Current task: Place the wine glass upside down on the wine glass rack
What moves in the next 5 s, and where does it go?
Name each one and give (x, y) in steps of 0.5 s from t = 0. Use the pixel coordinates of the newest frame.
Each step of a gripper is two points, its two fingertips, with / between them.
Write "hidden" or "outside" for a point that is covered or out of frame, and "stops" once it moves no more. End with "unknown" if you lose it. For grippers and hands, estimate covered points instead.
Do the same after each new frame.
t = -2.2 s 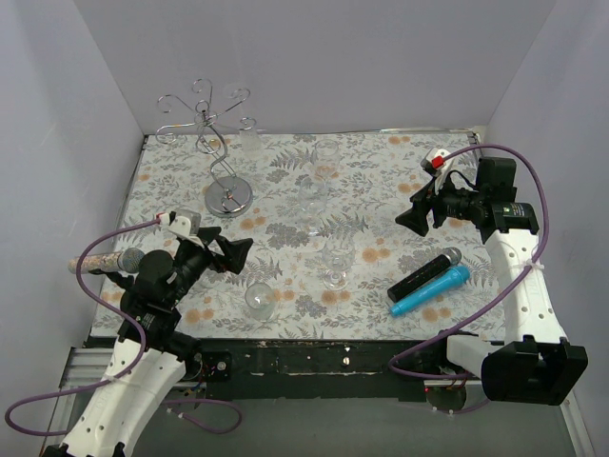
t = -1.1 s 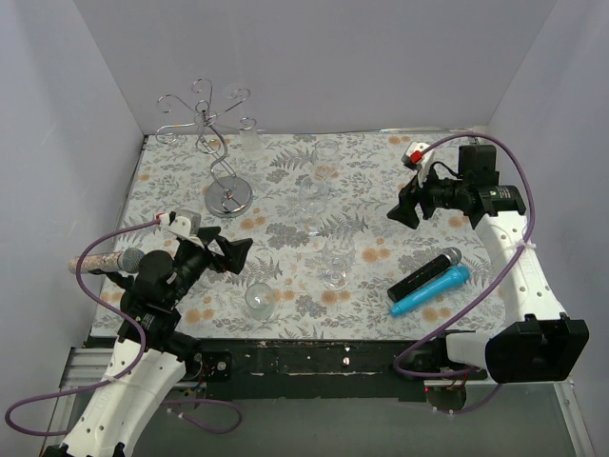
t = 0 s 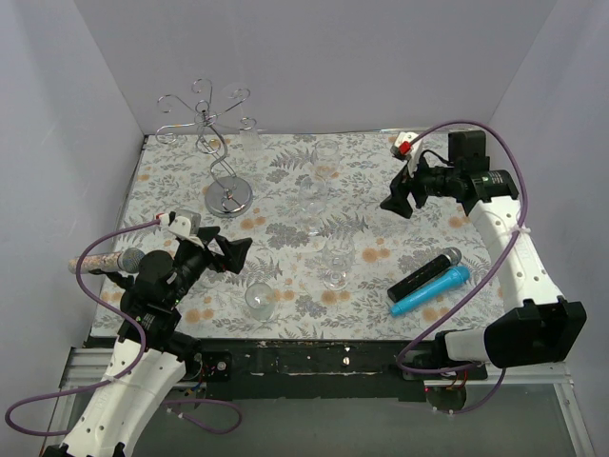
clear wine glass: (260, 301) (260, 301) (260, 301) (260, 301) (260, 301) (260, 301) (260, 301) (260, 301) (260, 301) (260, 301) (265, 283)
robot's left gripper: (219, 227)/(250, 238) (218, 227)/(249, 237) (218, 227)/(249, 237) (218, 227)/(250, 237) (217, 227)/(249, 236) (216, 234)/(245, 233) (210, 234)/(241, 227) (227, 250)/(254, 246) (241, 282)/(265, 281) (243, 296)/(256, 296) (245, 290)/(247, 290)
robot's right gripper: (379, 205)/(391, 183) (372, 201)/(382, 178) (368, 200)/(378, 177) (365, 187)/(378, 167) (341, 171)/(357, 157) (340, 182)/(353, 163) (349, 209)/(358, 186) (351, 226)/(356, 199) (352, 229)/(357, 202) stops

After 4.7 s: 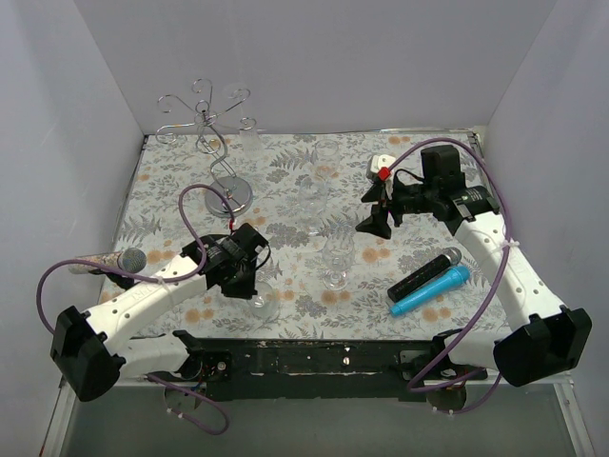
clear wine glass: (264, 301) (266, 267) (279, 227) (296, 196) (308, 188) (318, 181) (317, 181) (317, 179) (326, 173) (338, 164) (354, 150)
robot's left gripper: (246, 297)/(248, 297) (249, 270)/(251, 270) (248, 221)/(250, 221) (270, 194)/(272, 194) (281, 183)/(283, 183) (295, 185)/(297, 185) (296, 183)/(298, 183) (275, 183)/(299, 184) (239, 198)/(269, 200) (223, 228)/(252, 228) (232, 230)/(257, 231)
robot's right gripper: (355, 227)/(361, 201) (357, 229)/(363, 201) (365, 222)/(371, 191) (362, 221)/(368, 192) (350, 203)/(354, 184) (338, 184)/(344, 173) (337, 174)/(337, 174) (337, 172)/(337, 172) (350, 157)/(350, 157) (363, 145)/(363, 145) (378, 128)/(378, 128)

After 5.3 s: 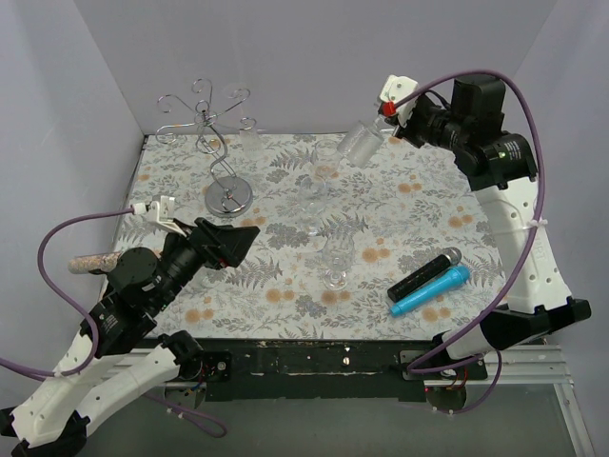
clear wine glass: (362, 143) (354, 124) (305, 119) (286, 123) (272, 127) (260, 132) (253, 134) (247, 135) (243, 137) (240, 138) (238, 140)
robot's left gripper: (233, 226)/(258, 226) (229, 249)/(260, 247) (232, 253)/(265, 256) (233, 247)/(266, 252) (215, 241)/(248, 243) (210, 240)/(244, 241) (210, 240)/(243, 241) (209, 240)/(242, 240) stops
robot's right gripper: (386, 117)/(386, 117) (376, 98)/(376, 98) (323, 92)/(323, 92) (299, 100)/(299, 100) (281, 102)/(281, 102) (270, 111)/(270, 111) (259, 112)/(259, 112) (251, 115)/(251, 115) (247, 116)/(247, 116) (241, 116)/(241, 116) (237, 121)/(237, 121)

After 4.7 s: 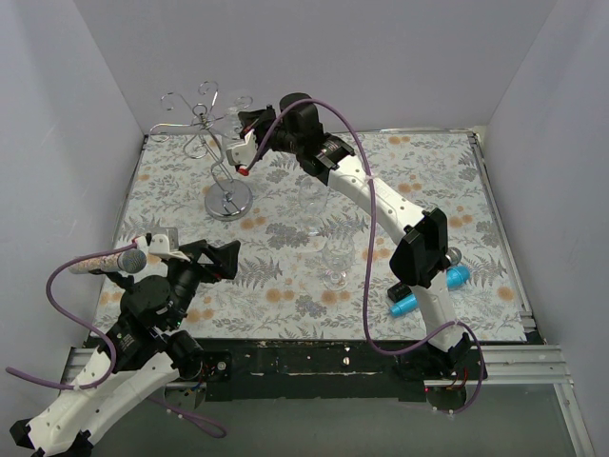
clear wine glass: (239, 139) (237, 141) (234, 145) (232, 150) (234, 151) (236, 152) (239, 152) (240, 152) (242, 152) (246, 152) (250, 151)
robot's right gripper: (238, 118)/(238, 118) (236, 122)/(236, 122) (233, 126)/(233, 126) (233, 130)/(233, 130) (234, 131)/(234, 131) (236, 136)/(236, 136) (239, 136)/(239, 136) (242, 135)/(242, 135) (243, 136)/(243, 136) (251, 132)/(251, 132) (253, 129)/(253, 129)

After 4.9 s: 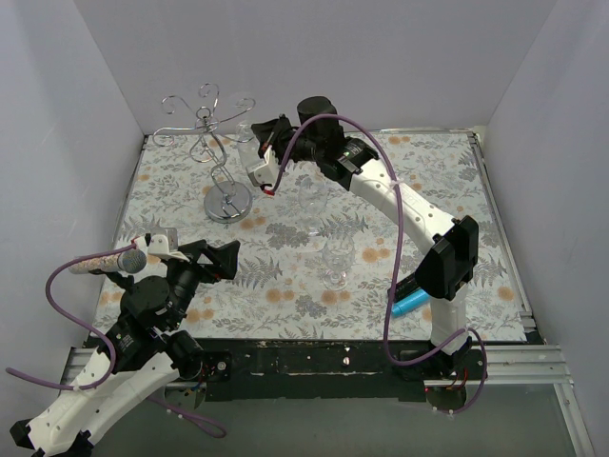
robot's left gripper: (205, 240)/(238, 240) (205, 240)/(238, 240) (204, 240)/(237, 240) (204, 240)/(237, 240) (204, 240)/(237, 240) (204, 240)/(237, 240) (204, 240)/(237, 240) (203, 240)/(236, 240) (202, 244)/(233, 243) (217, 246)/(250, 242) (216, 262)/(250, 253)
robot's right gripper: (253, 130)/(253, 130) (252, 129)/(252, 129) (251, 127)/(251, 126) (253, 126)/(251, 123) (255, 124)/(253, 118) (259, 122)/(256, 114) (263, 120)/(260, 111) (275, 115)/(271, 102) (298, 137)/(298, 107) (342, 157)/(352, 120) (369, 178)/(381, 146)

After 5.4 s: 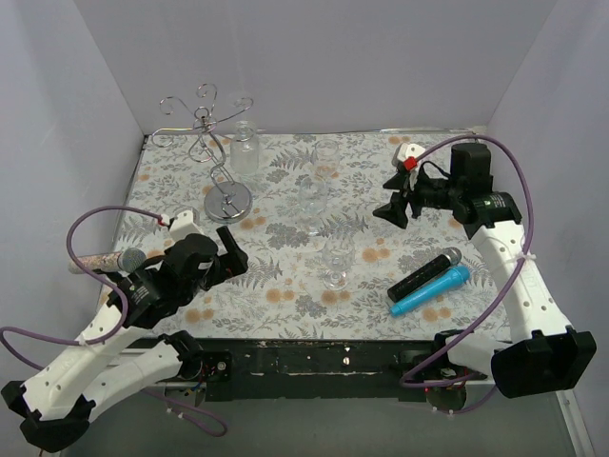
clear wine glass: hidden hidden hidden hidden hidden (196, 279) (205, 273) (222, 268) (238, 263) (253, 258) (265, 253)
robot's left gripper: (211, 267)/(245, 255) (209, 268)/(243, 253) (207, 269)/(241, 253) (195, 264)/(228, 246) (185, 259)/(214, 242) (201, 255)/(213, 249) (211, 254)/(213, 252) (226, 252)/(229, 251) (244, 251)/(247, 250) (254, 248)/(256, 248) (262, 243)/(264, 243)
robot's right gripper: (373, 211)/(383, 186) (381, 225)/(390, 202) (387, 232)/(395, 211) (393, 233)/(400, 213) (393, 233)/(400, 213) (392, 234)/(399, 214) (392, 234)/(399, 214) (392, 234)/(399, 214) (392, 234)/(399, 214) (391, 238)/(398, 218) (381, 239)/(385, 218)

